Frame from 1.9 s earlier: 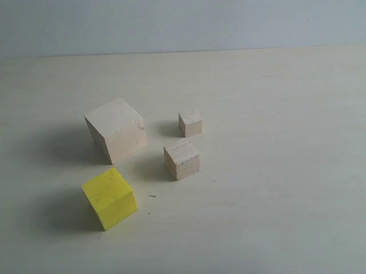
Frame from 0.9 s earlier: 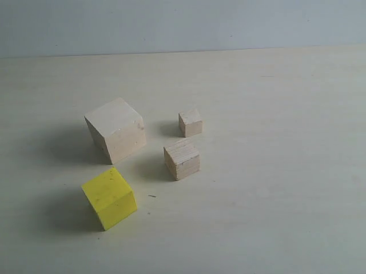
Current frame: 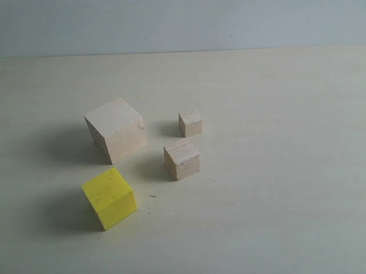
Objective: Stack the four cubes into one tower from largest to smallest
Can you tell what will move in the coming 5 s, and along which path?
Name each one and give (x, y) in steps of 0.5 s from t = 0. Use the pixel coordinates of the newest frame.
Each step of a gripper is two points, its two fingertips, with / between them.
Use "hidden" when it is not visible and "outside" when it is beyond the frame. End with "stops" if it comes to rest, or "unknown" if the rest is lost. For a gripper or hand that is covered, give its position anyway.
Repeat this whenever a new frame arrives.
large wooden cube: (116, 130) (116, 130) (116, 130) (116, 130) (116, 130) (116, 130) (116, 130) (118, 129) (122, 126) (139, 126) (149, 129)
robot's left gripper: outside outside outside outside (11, 35)/(12, 35) (44, 96)/(73, 99) (49, 111)/(66, 109) (68, 131)/(78, 129) (90, 117)/(98, 115) (110, 124)/(118, 123) (121, 126)/(129, 125)

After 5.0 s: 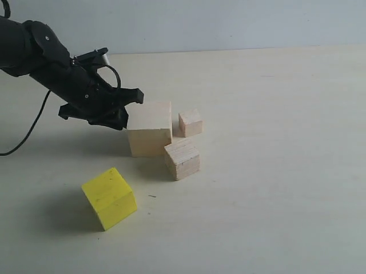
large wooden cube: (149, 129) (161, 131) stops
robot's left gripper: (121, 126)/(129, 125) (129, 130)/(138, 129) (105, 98)/(114, 98) (98, 89)/(108, 89) (95, 80)/(105, 80) (95, 79)/(105, 79) (97, 79)/(107, 78) (90, 72)/(100, 73) (88, 68)/(98, 68) stops
robot's right gripper: outside outside outside outside (357, 58)/(357, 58) (244, 132)/(244, 132) (199, 157)/(200, 157) (186, 141)/(186, 140) (189, 125)/(189, 125) (173, 126)/(174, 126) (180, 140)/(182, 139)

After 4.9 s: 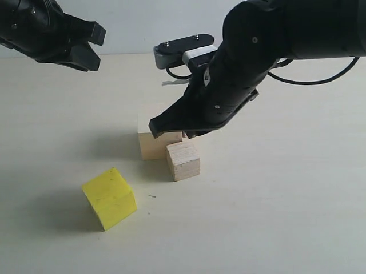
medium wooden cube: (184, 160) (184, 160) (184, 160) (205, 160) (242, 149) (294, 124) (295, 127) (293, 129) stops
robot's left gripper: (89, 65)/(99, 66) (88, 65)/(98, 66) (88, 65)/(98, 66) (88, 65)/(98, 66) (88, 66)/(98, 66) (87, 70)/(98, 71) (85, 72)/(96, 73) (83, 72)/(94, 73) stops
robot's right gripper: (187, 136)/(187, 136) (160, 161)/(199, 142) (165, 166)/(202, 149) (175, 170)/(202, 158) (223, 158)/(249, 142) (281, 131)/(309, 122) (280, 140)/(310, 129) (272, 144)/(316, 129) (222, 94)/(266, 90) (216, 75)/(222, 74) (196, 88)/(196, 88)

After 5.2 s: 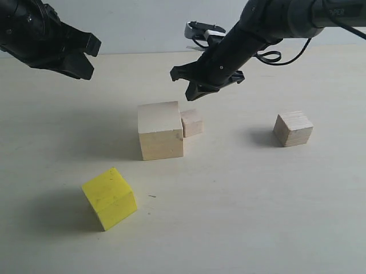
small wooden cube: (190, 123) (194, 128) (194, 132) (194, 132) (197, 132) (204, 134) (205, 134) (215, 132) (231, 127) (247, 123) (252, 120)
robot's left gripper: (81, 73)/(92, 74) (81, 73)/(91, 75) (75, 73)/(85, 75) (74, 70)/(84, 72) (74, 69)/(84, 71) (74, 69)/(84, 72) (74, 69)/(84, 72) (74, 69)/(84, 71) (74, 69)/(84, 71) (74, 70)/(84, 72) (73, 73)/(83, 75)
robot's right gripper: (188, 98)/(188, 98) (198, 116)/(198, 116) (204, 113)/(204, 113) (190, 111)/(190, 111) (186, 120)/(186, 120) (218, 127)/(218, 127) (218, 118)/(219, 118) (190, 121)/(190, 121) (208, 134)/(208, 134) (235, 126)/(235, 126) (228, 74)/(229, 74)

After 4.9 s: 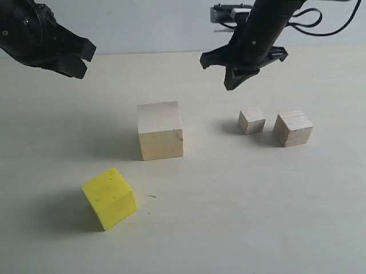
yellow cube: (109, 198) (109, 198) (109, 198) (109, 198) (109, 198) (108, 198) (104, 136) (124, 93) (139, 88) (148, 92) (157, 90)
robot's left gripper: (74, 71)/(84, 73) (82, 75)/(92, 76) (90, 139)/(100, 142) (87, 155)/(116, 183) (95, 169)/(123, 203) (102, 192)/(122, 217) (91, 155)/(108, 183) (120, 65)/(127, 96) (139, 75)/(143, 104) (154, 88)/(155, 116) (158, 77)/(163, 105)
robot's right gripper: (227, 89)/(227, 89) (245, 40)/(245, 40) (263, 26)/(264, 26) outside outside outside outside outside outside outside outside

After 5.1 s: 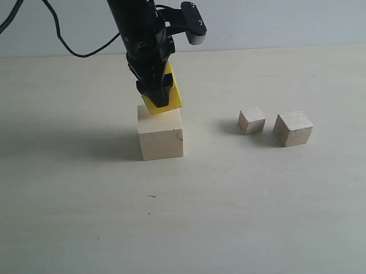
yellow cube: (159, 89) (158, 93) (155, 104) (154, 107) stops
robot's left gripper: (157, 77)/(164, 105) (153, 85)/(162, 112) (150, 94)/(158, 122) (152, 96)/(155, 124) (147, 94)/(154, 125) (137, 71)/(147, 106) (112, 28)/(121, 43) (100, 71)/(101, 72) (119, 108)/(119, 109) (126, 109)/(126, 109) (113, 104)/(113, 105)

